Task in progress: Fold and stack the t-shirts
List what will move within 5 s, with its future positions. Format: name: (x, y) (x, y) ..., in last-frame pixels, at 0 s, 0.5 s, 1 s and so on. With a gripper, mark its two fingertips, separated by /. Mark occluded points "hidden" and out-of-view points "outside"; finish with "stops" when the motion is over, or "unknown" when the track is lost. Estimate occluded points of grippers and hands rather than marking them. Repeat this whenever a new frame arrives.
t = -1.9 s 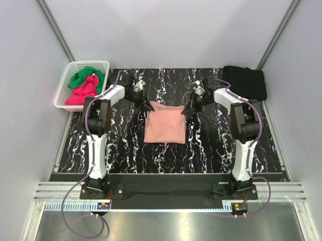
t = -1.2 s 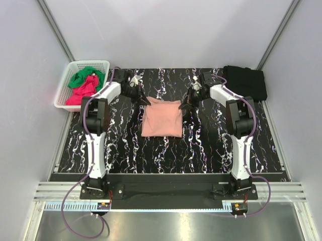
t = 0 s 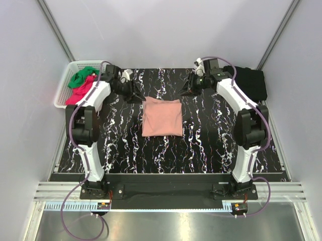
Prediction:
robot's left gripper: (143, 102)/(146, 100) (152, 116)/(155, 114) (151, 118)/(154, 117) (142, 120)/(143, 120) (142, 120)/(142, 120) (143, 120)/(144, 120) (147, 124)/(148, 124) (148, 126)/(148, 126) (146, 126)/(146, 126) (141, 114)/(142, 114) (150, 105)/(150, 105)
robot's right gripper: (179, 94)/(181, 95) (175, 112)/(177, 113) (172, 110)/(174, 111) (163, 105)/(164, 106) (163, 113)/(163, 113) (162, 112)/(163, 112) (162, 114)/(163, 114) (164, 115)/(164, 115) (162, 110)/(163, 111) (166, 104)/(167, 104) (175, 103)/(176, 103)

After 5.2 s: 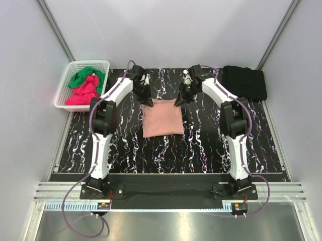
robot's left gripper: (152, 106)/(153, 105) (152, 106)/(153, 106) (148, 108)/(149, 108) (135, 100)/(141, 97) (135, 126)/(140, 121) (138, 135)/(143, 129) (139, 134)/(143, 129) (139, 123)/(143, 118) (141, 125)/(144, 119) (144, 126)/(147, 121) (147, 128)/(150, 123)
robot's right gripper: (176, 105)/(177, 106) (177, 110)/(178, 110) (176, 107)/(178, 108) (182, 89)/(185, 90) (185, 115)/(189, 118) (186, 127)/(191, 132) (185, 120)/(189, 124) (184, 111)/(187, 116) (182, 113)/(184, 118) (172, 117)/(174, 122) (173, 120)/(176, 125)

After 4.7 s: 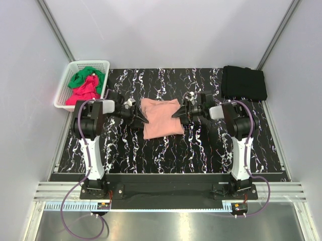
robot's left gripper: (145, 127)/(149, 122) (146, 127)/(150, 122) (146, 128)/(150, 123) (144, 128)/(148, 123) (144, 128)/(148, 123) (142, 130)/(147, 125) (142, 130)/(147, 125) (149, 130)/(153, 125) (149, 130)/(154, 126) (151, 128)/(151, 128) (151, 128)/(151, 128)
robot's right gripper: (172, 117)/(174, 122) (175, 122)/(178, 126) (177, 118)/(182, 121) (183, 120)/(188, 123) (181, 123)/(187, 127) (180, 122)/(185, 126) (180, 122)/(185, 126) (179, 121)/(184, 125) (175, 122)/(180, 126) (176, 125)/(176, 125) (174, 123)/(178, 126)

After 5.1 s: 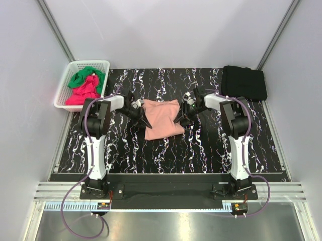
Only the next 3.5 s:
robot's left gripper: (151, 128)/(152, 128) (151, 128)/(152, 128) (151, 128)/(152, 128) (151, 128)/(152, 128) (151, 128)/(152, 128) (149, 129)/(151, 127) (140, 129)/(146, 126) (131, 124)/(137, 122)
robot's right gripper: (174, 123)/(177, 126) (180, 122)/(184, 126) (181, 118)/(185, 123) (179, 118)/(183, 123) (176, 120)/(180, 125) (177, 121)/(183, 126) (181, 122)/(188, 127) (185, 116)/(195, 121)

